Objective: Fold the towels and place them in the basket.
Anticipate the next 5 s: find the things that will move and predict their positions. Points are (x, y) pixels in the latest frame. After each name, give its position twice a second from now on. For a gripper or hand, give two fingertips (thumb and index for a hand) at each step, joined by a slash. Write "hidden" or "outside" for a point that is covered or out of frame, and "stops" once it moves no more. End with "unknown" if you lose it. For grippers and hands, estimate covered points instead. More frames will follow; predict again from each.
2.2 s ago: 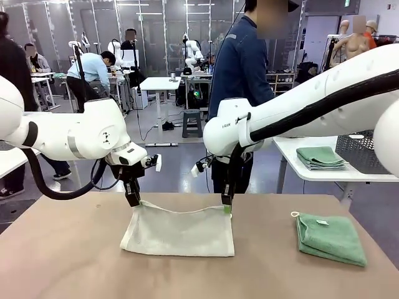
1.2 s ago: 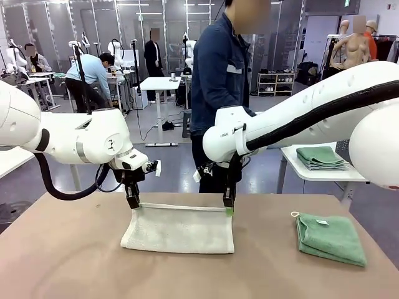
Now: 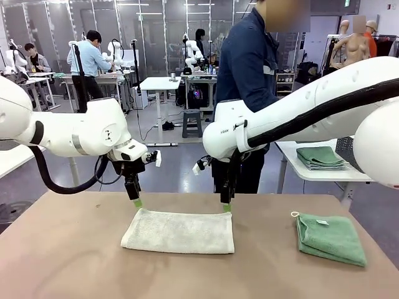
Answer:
white towel: (180, 232) (180, 232) (180, 232) (180, 232) (180, 232) (180, 232) (180, 232) (180, 232) (182, 233) (186, 233) (195, 232)
stack of folded towels: (321, 158) (321, 157) (321, 157) (321, 157) (321, 157) (321, 157) (321, 157) (321, 157) (321, 157) (321, 157) (319, 150)
hand on the left: outside (336, 155)/(334, 163) (318, 164)/(315, 171) (296, 175)/(292, 181) (274, 186)/(269, 192) (268, 189)/(262, 195) (308, 176)/(305, 184) (328, 163)/(326, 170) stops
robot's left gripper: (139, 205)/(138, 191) (125, 211)/(119, 198) (107, 218)/(100, 201) (110, 215)/(103, 200) (96, 190)/(84, 173) (86, 180)/(74, 162) (77, 155)/(63, 138) (80, 118)/(63, 104) stops
robot's right gripper: (232, 198)/(227, 210) (235, 206)/(216, 214) (239, 216)/(215, 221) (238, 212)/(214, 217) (246, 231)/(218, 230) (244, 234)/(217, 231) (244, 236)/(217, 232) (243, 237)/(218, 234) (237, 237)/(220, 235) (231, 236)/(227, 235) (231, 236)/(228, 235)

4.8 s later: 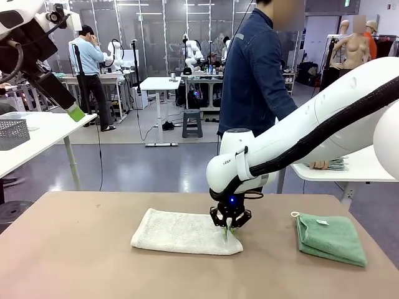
white towel: (187, 233) (208, 232) (238, 227) (229, 227) (219, 229) (215, 229) stops
stack of folded towels: (321, 157) (315, 141) hidden hidden hidden hidden hidden hidden hidden hidden hidden
gray woven basket: hidden hidden hidden (299, 111) (308, 126) stops
hand on the left: (329, 161)/(325, 168) outside (321, 105)/(326, 110) outside outside outside outside outside outside outside outside
robot's right gripper: (230, 236)/(227, 235) (247, 229)/(244, 229) (272, 205)/(269, 205) (248, 200)/(245, 201) (220, 204)/(218, 205) (207, 211)/(204, 211) (213, 211)/(197, 214) (215, 206)/(192, 210) (227, 205)/(199, 205) (256, 213)/(228, 208) (258, 215)/(231, 209)

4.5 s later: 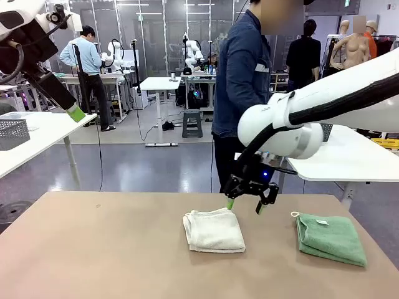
hand on the left: outside outside (246, 164)/(241, 170) (251, 162)/(247, 168) (257, 162)/(252, 167) (244, 165)/(239, 170) (218, 169)/(214, 174) (193, 173)/(190, 178) (178, 173)/(176, 179) (181, 170)/(178, 176) (203, 169)/(200, 174)
robot's right gripper: (256, 213)/(228, 208) (258, 215)/(231, 209) (258, 215)/(231, 209) (258, 215)/(231, 209) (266, 217)/(241, 207) (260, 230)/(240, 214) (250, 231)/(231, 215) (241, 235)/(222, 219) (233, 234)/(221, 224) (229, 232)/(222, 226) (225, 229)/(224, 228)

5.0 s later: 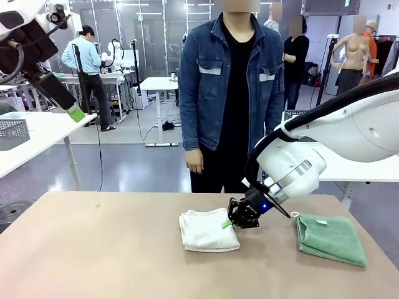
white towel: (209, 231) (220, 228) (230, 224) (244, 221) (270, 215) (296, 210) (315, 212) (327, 223) (330, 228) (332, 234) (335, 242)
hand on the left: (203, 169)/(200, 174) (199, 169)/(197, 174) (196, 170)/(193, 174) (194, 170)/(190, 174) (192, 170)/(189, 175) (190, 170)/(187, 175) (191, 170)/(188, 175) (191, 169)/(188, 174) (190, 169)/(187, 174) (188, 170)/(185, 175) (185, 170)/(182, 175)
hand on the right: outside outside outside (257, 169)/(259, 173) (256, 169)/(257, 173) (254, 169)/(256, 174) (254, 168)/(255, 173) (253, 168)/(254, 173) (251, 168)/(252, 173) (249, 168)/(250, 173) (246, 168)/(247, 173)
robot's right gripper: (225, 229)/(224, 228) (224, 229)/(223, 228) (227, 226)/(226, 225) (253, 206)/(252, 205) (280, 193)/(279, 193) (301, 188)/(300, 187) (324, 190)/(322, 190) (343, 212)/(341, 212) (356, 224)/(343, 220) (357, 217)/(342, 213) (374, 193)/(344, 192)

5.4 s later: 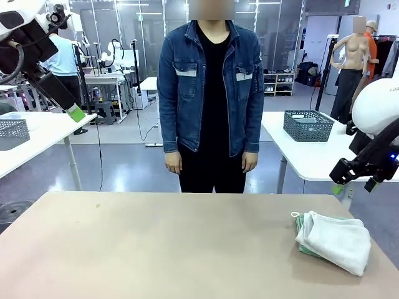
white towel: (335, 242) (335, 242) (335, 242) (335, 242) (335, 242) (335, 242) (334, 239) (326, 225) (306, 185) (291, 135) (305, 123)
green towel: (330, 239) (330, 239) (330, 239) (330, 239) (330, 239) (330, 239) (330, 239) (322, 229) (303, 191) (290, 140) (304, 128)
hand on the left: (181, 169)/(179, 174) (179, 171)/(177, 176) (177, 173)/(174, 178) (181, 173)/(178, 179) (201, 179)/(199, 185) (201, 175)/(198, 180) (200, 172)/(197, 177) (198, 172)/(194, 177) (197, 181)/(193, 187) (209, 189)/(203, 196) (249, 171)/(237, 176)
hand on the right: (243, 168)/(244, 173) (241, 168)/(242, 173) (239, 169)/(241, 174) (247, 178)/(249, 183) (276, 186)/(276, 192) (326, 212)/(337, 224) (352, 227)/(369, 240) (335, 215)/(351, 219) (309, 172)/(318, 173) (287, 126)/(292, 124) (293, 118)/(303, 117)
robot's left gripper: (81, 118)/(63, 104) (81, 118)/(63, 104) (81, 118)/(63, 104) (81, 109)/(64, 95) (62, 78)/(43, 66) (53, 93)/(32, 79) (48, 107)/(26, 93) stops
robot's right gripper: (366, 191)/(336, 192) (367, 190)/(338, 191) (367, 190)/(338, 191) (369, 181)/(339, 183) (390, 118)/(363, 129) outside/(376, 126) (397, 109)/(372, 119) stops

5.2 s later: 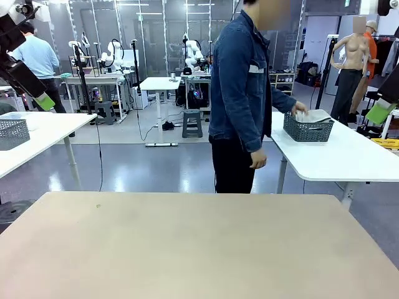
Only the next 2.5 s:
hand on the left: (265, 163)/(251, 168) (261, 164)/(246, 168) (268, 162)/(255, 167) (274, 169)/(261, 176) (267, 168)/(254, 174) (262, 150)/(252, 156)
hand on the right: (295, 115)/(307, 115) (299, 117)/(309, 113) (283, 118)/(289, 116) outside outside outside

